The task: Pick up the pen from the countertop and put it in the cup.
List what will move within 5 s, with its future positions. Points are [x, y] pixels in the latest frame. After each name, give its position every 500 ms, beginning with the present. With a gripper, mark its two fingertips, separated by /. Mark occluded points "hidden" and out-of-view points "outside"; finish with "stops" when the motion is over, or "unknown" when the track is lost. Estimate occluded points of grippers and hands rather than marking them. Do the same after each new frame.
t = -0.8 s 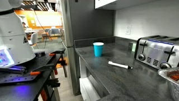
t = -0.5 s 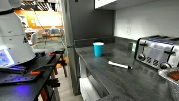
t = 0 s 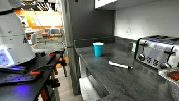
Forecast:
gripper: outside/[77, 2] [87, 2]/[86, 6] [99, 23]/[99, 23] [109, 41]/[110, 38] [115, 53]/[116, 49] [116, 59]/[117, 54] [112, 57]/[114, 52] [113, 57]/[113, 52] [120, 65]/[120, 58] [120, 68]/[120, 63] [121, 67]/[122, 65]

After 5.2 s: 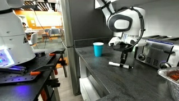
white marker pen with black tip: [121, 65] [122, 63] [119, 54] [113, 49] [111, 44] [108, 41] [105, 38] [101, 35] [100, 36] [100, 39] [100, 41]
gripper: [121, 67]/[122, 65] [124, 65]/[124, 64] [122, 56]/[121, 54] [115, 49]/[114, 47] [114, 44]/[112, 43] [109, 42]/[107, 41] [106, 38]/[104, 37] [103, 36]/[101, 35] [101, 36]/[99, 36] [101, 39]/[100, 38] [101, 39]/[99, 39]

